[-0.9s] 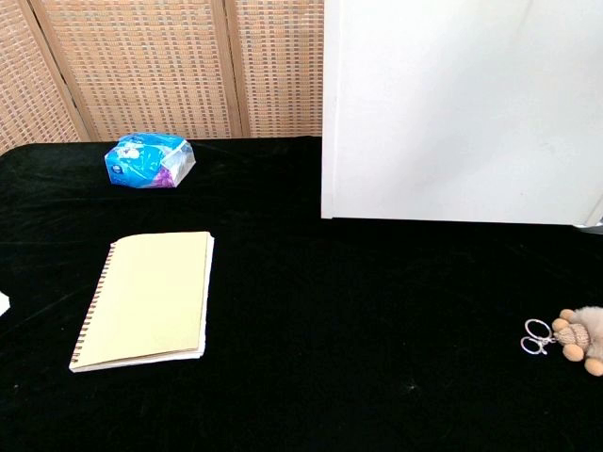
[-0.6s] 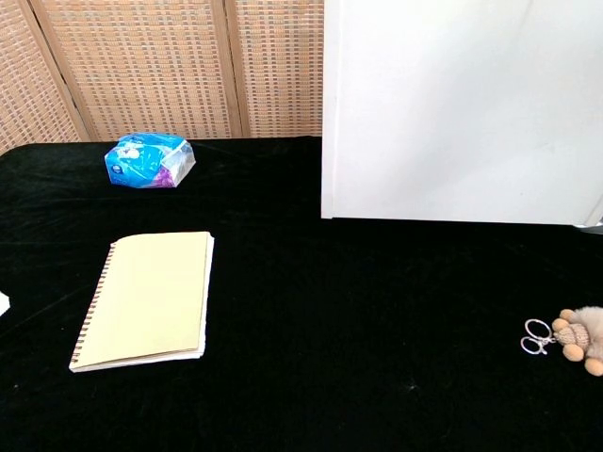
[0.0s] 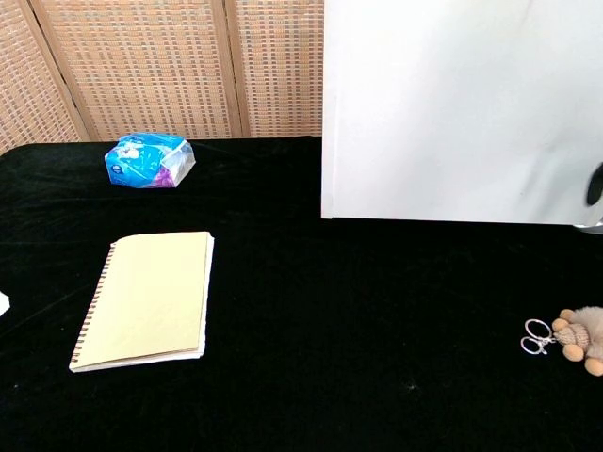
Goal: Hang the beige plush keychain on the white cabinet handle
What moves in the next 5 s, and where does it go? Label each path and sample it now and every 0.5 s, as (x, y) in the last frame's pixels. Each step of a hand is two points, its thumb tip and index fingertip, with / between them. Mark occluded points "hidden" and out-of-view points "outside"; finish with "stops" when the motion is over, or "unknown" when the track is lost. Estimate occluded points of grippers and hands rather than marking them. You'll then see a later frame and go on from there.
beige plush keychain: (580, 339) (580, 339) (580, 339) (580, 339) (580, 339) (580, 339) (566, 334) (482, 234) (529, 112) (541, 57) (540, 50)
right robot hand: (601, 243)/(590, 204) (543, 291)/(510, 259) (521, 320)/(506, 304) (527, 323)/(515, 310) (529, 326)/(525, 319) (529, 326)/(527, 320) (508, 300)/(510, 298) (511, 179)/(508, 174) (536, 30)/(531, 29) outside outside

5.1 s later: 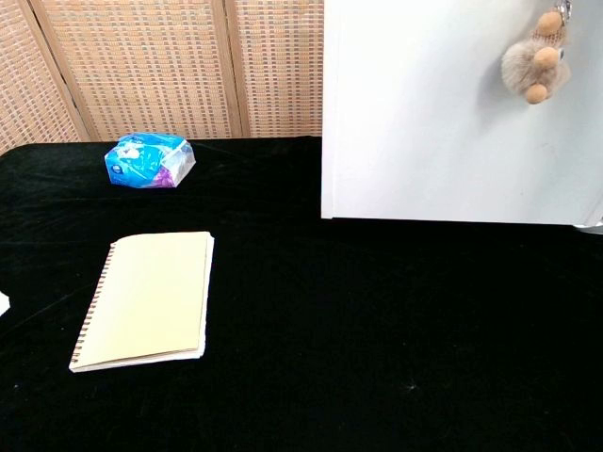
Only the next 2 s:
beige plush keychain: (540, 51) (527, 56) (520, 72) stops

